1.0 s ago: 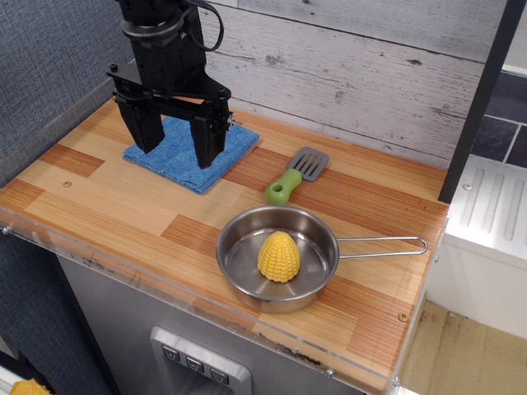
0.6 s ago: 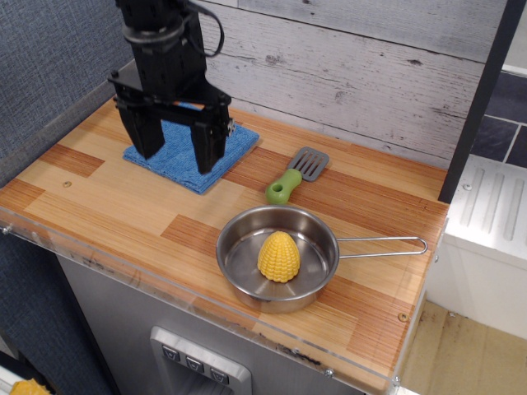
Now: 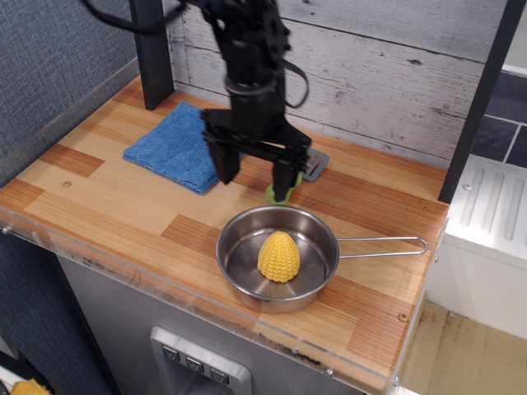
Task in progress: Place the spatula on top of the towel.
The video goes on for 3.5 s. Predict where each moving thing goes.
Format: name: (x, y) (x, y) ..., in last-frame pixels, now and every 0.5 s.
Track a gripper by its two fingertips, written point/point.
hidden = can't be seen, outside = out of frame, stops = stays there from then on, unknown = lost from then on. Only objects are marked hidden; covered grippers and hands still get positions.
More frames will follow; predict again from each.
spatula with green handle: (297, 175) (296, 175) (292, 171) (224, 113) (151, 106) (153, 141) (153, 148) (153, 148)
black robot gripper: (227, 182)/(281, 200) (248, 185)/(295, 201) (263, 187)/(291, 196) (194, 128)/(222, 138) (115, 120)/(143, 130) (115, 117)/(154, 125) (96, 87)/(149, 99) (80, 114)/(129, 131)

